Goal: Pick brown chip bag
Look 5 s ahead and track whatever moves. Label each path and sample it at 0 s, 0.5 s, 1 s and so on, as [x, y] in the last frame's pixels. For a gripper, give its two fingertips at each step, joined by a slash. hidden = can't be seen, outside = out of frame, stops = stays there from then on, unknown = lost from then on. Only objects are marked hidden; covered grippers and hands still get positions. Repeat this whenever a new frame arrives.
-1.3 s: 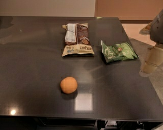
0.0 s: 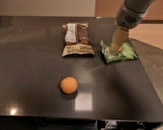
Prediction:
brown chip bag: [78, 40] [78, 40] [78, 40] [78, 40] [78, 40] [78, 40] [78, 41] [77, 41] [76, 36] [75, 28] [74, 20]
robot gripper: [112, 54]/[116, 24] [100, 51]/[105, 24] [88, 48]/[95, 25] [82, 48]/[90, 25] [77, 49]/[85, 27] [74, 49]/[82, 29] [75, 47]/[81, 31] [76, 46]/[80, 34] [76, 40]/[79, 30] [76, 32]/[78, 23] [75, 23]/[78, 15]

